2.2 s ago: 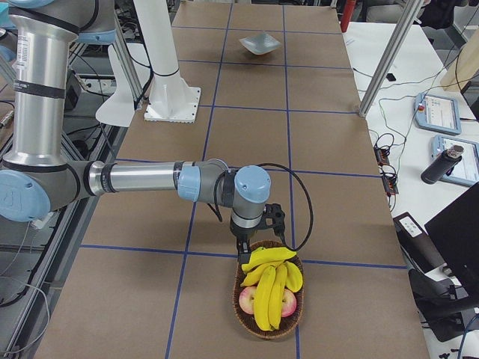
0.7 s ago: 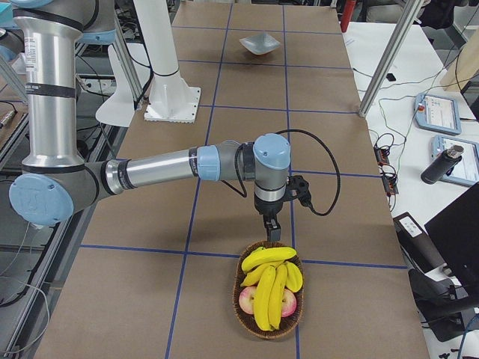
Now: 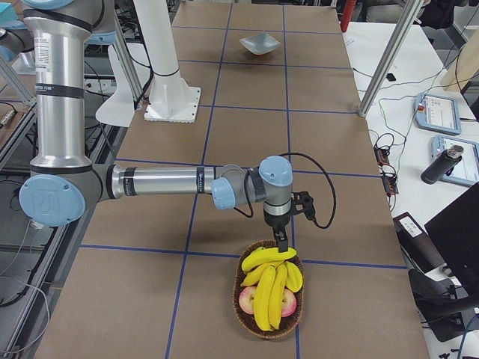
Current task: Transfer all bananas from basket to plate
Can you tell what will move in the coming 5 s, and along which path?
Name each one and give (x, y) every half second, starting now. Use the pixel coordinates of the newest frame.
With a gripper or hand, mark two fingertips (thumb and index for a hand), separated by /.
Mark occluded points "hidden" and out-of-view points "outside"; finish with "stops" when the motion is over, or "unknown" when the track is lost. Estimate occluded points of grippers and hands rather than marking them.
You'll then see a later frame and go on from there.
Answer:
yellow banana: (268, 257) (268, 257) (268, 257) (268, 255) (268, 254) (268, 252) (279, 233) (293, 209) (303, 177) (301, 129) (299, 85)
robot's left gripper: outside/(263, 4) outside/(263, 4) outside/(263, 4) outside/(263, 4) outside/(263, 4) outside/(263, 4) outside/(263, 4) outside/(268, 1) outside outside (285, 5)/(278, 7)
robot's right gripper: (274, 227)/(281, 251) (271, 232)/(276, 254) (267, 243)/(272, 261) (266, 249)/(270, 265) (266, 251)/(269, 261) (268, 249)/(271, 258) (276, 235)/(279, 244) (295, 207)/(298, 216) (309, 162)/(310, 171) (308, 113)/(308, 121) (301, 82)/(300, 90)

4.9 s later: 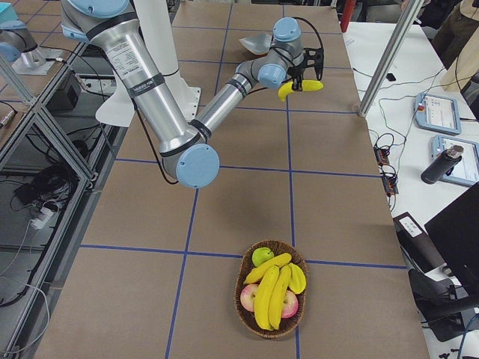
yellow banana: (299, 87) (295, 75) (291, 63) (283, 55) (275, 47) (269, 42) (264, 39) (260, 36) (258, 36) stops
robot's left gripper: (285, 4)/(278, 6) (288, 12)/(283, 11) (284, 26)/(279, 23) (272, 39)/(264, 34) (266, 43)/(256, 37) (260, 47)/(249, 39) (257, 48)/(246, 40) (254, 49)/(248, 44) stops
robot's right gripper: (302, 84)/(301, 93) (295, 67)/(293, 75) (293, 58)/(291, 66) (287, 48)/(285, 57) (277, 42)/(276, 50) (266, 37)/(266, 46) (261, 35)/(261, 44) (259, 33)/(259, 41) (258, 32)/(258, 42) (260, 30)/(261, 50) (280, 53)/(280, 73)

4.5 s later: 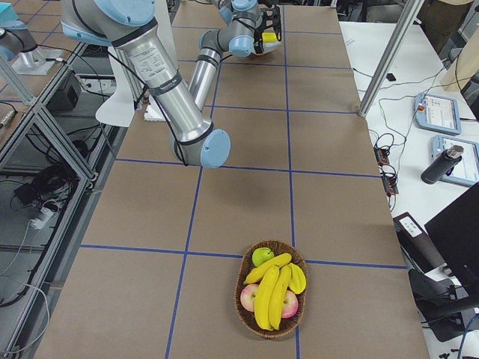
robot's left gripper: (254, 49)/(249, 46) (251, 49)/(247, 46) (250, 43)/(247, 42) (248, 43)/(247, 42) (250, 47)/(249, 47) (257, 51)/(257, 53) (262, 52)/(262, 54) (265, 48)/(263, 52) (272, 35)/(269, 39) (274, 32)/(270, 36) (274, 32)/(270, 35)
robot's right gripper: (261, 31)/(261, 51) (281, 56)/(282, 75) (297, 97)/(300, 115) (297, 136)/(305, 153) (293, 158)/(304, 178) (294, 162)/(304, 182) (294, 162)/(304, 182) (293, 163)/(304, 183) (290, 176)/(301, 196) (287, 213)/(302, 235) (270, 246)/(289, 267)

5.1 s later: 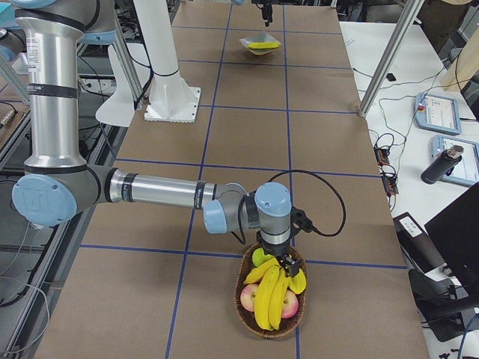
robot's right gripper: (269, 253)/(288, 273) (263, 277)/(282, 298) (260, 273)/(278, 293) (260, 273)/(276, 289) (264, 274)/(280, 288) (267, 275)/(284, 287) (267, 281)/(283, 292) (269, 283)/(280, 290) (273, 280)/(284, 287) (270, 289)/(280, 296) (269, 286)/(279, 294)

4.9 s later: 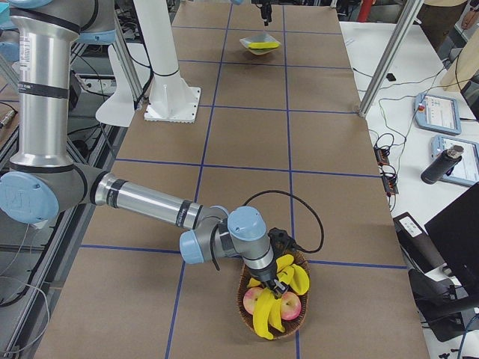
long yellow banana: (268, 302) (287, 262) (307, 223) (310, 177) (299, 124) (286, 93) (273, 76) (260, 58) (252, 49) (248, 45) (247, 43)
robot's left gripper: (273, 31)/(270, 35) (273, 32)/(270, 35) (274, 32)/(270, 35) (277, 31)/(274, 33) (285, 30)/(283, 29) (281, 33)/(277, 28) (269, 43)/(262, 35) (260, 50)/(251, 40) (255, 53)/(246, 42) (252, 55)/(243, 44) (250, 56)/(241, 46)
robot's right gripper: (268, 288)/(278, 297) (288, 261)/(299, 270) (319, 219)/(329, 228) (317, 165)/(324, 174) (307, 114)/(310, 122) (292, 79)/(292, 88) (276, 63)/(276, 72) (264, 52)/(265, 61) (256, 44)/(257, 53) (253, 40)/(254, 50) (251, 37)/(253, 46)

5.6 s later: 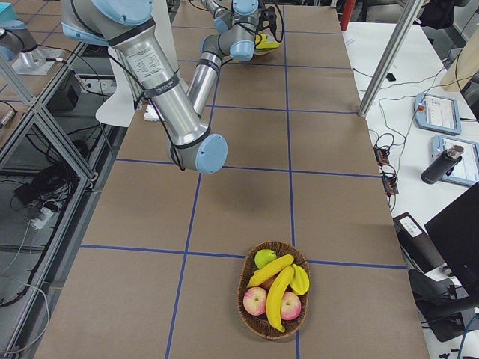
long yellow banana: (248, 42) (249, 41) (250, 40) (255, 37) (259, 35) (262, 33) (264, 34) (265, 36) stops
human hand: outside outside outside (141, 58)/(138, 63) (112, 69)/(108, 75) (70, 85)/(67, 93) (52, 129)/(48, 137) (41, 180)/(36, 188) (30, 232)/(24, 240) (32, 241)/(26, 250) (39, 238)/(34, 247)
robot's left gripper: (247, 55)/(243, 50) (247, 56)/(244, 52) (249, 57)/(246, 54) (255, 53)/(253, 52) (263, 45)/(262, 45) (265, 44)/(265, 45) (262, 42)/(261, 44) (263, 44)/(263, 47) (269, 46)/(269, 50) (275, 38)/(273, 47) (278, 28)/(275, 36)
robot's right gripper: (251, 36)/(253, 46) (254, 28)/(257, 49) (276, 42)/(277, 63) (302, 84)/(304, 104) (306, 127)/(311, 146) (307, 158)/(315, 178) (309, 181)/(320, 202) (309, 185)/(320, 206) (309, 185)/(320, 205) (309, 185)/(320, 206) (307, 190)/(318, 211)

